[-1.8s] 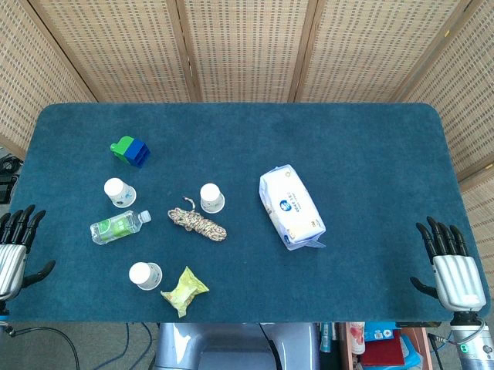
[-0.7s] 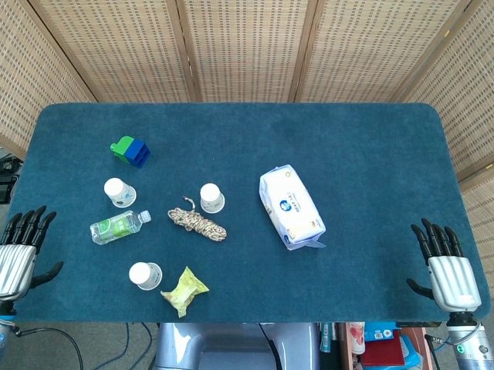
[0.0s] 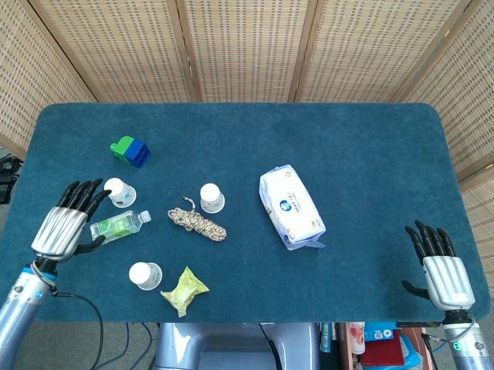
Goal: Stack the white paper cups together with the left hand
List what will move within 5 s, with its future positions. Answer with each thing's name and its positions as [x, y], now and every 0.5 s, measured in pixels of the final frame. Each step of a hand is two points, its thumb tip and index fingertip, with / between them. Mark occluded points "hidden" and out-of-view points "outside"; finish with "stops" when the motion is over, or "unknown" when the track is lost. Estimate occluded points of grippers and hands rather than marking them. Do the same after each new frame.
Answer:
white paper cup: [211, 198] [211, 198] [211, 198] [211, 198] [211, 198] [213, 199] [209, 200] [182, 223] [143, 261] [130, 271] [138, 272]
left robot hand: [103, 237]/[110, 191] [143, 213]/[156, 172] [173, 203]/[190, 165] [190, 205]/[209, 168] [197, 206]/[217, 171] [203, 207]/[218, 179] [198, 208]/[212, 182] [167, 233]/[183, 206] [125, 272]/[143, 246] [113, 281]/[129, 256] [118, 279]/[139, 248]
right robot hand: [402, 281]/[406, 227] [407, 280]/[413, 225] [410, 278]/[418, 223] [412, 277]/[421, 222] stops

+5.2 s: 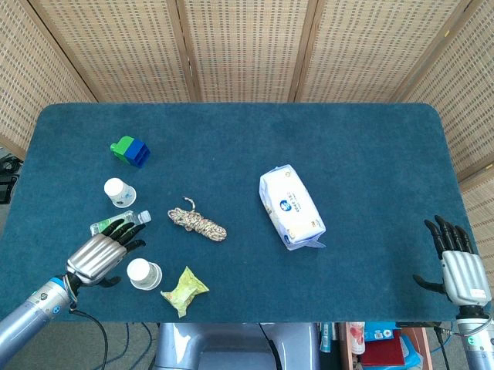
white paper cup: [120, 193] [120, 193] [120, 193] [120, 193] [120, 193] [120, 194] [125, 194] [135, 203] [135, 235] [131, 261] [134, 269]
left robot hand: [120, 278]/[145, 244] [111, 244]/[128, 203] [84, 203]/[90, 160] [99, 198]/[104, 164] [104, 201]/[110, 169] [108, 203]/[113, 175] [113, 203]/[118, 178] [119, 213]/[126, 186] [117, 243]/[128, 216] [113, 268]/[127, 243] [115, 274]/[132, 246]

